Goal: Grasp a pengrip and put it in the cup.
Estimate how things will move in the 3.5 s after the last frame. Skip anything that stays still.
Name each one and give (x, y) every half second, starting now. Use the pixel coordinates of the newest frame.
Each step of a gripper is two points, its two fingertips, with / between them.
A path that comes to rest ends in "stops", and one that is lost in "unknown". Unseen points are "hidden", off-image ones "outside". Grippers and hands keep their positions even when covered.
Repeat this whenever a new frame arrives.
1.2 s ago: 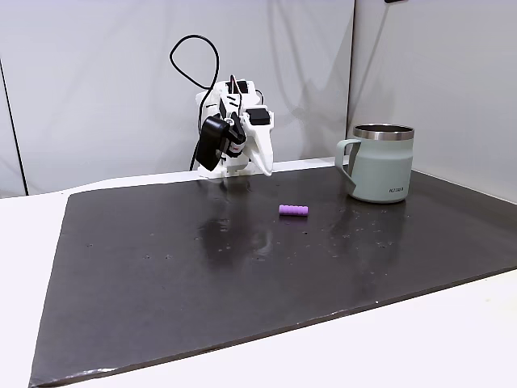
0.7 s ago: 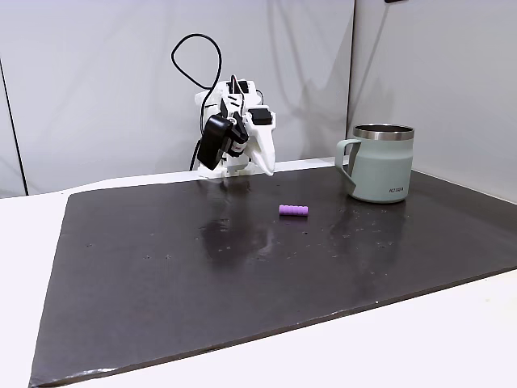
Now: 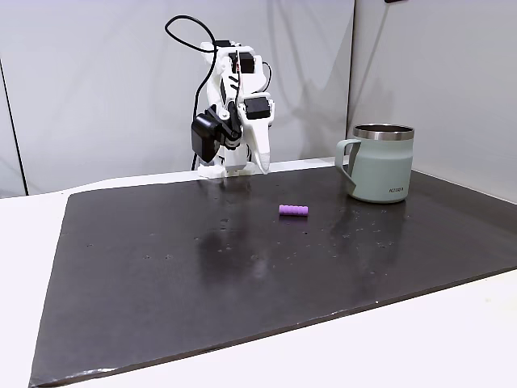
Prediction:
purple pen grip: (293, 210) (293, 210) (293, 210) (293, 210) (294, 208) (308, 154) (345, 113) (376, 93)
white robot gripper: (266, 173)/(264, 171) (293, 175)/(291, 172) (295, 194)/(292, 186) (292, 213)/(291, 202) (292, 211)/(291, 205) (307, 156)/(304, 153) (346, 113)/(340, 114) (378, 92)/(371, 95)

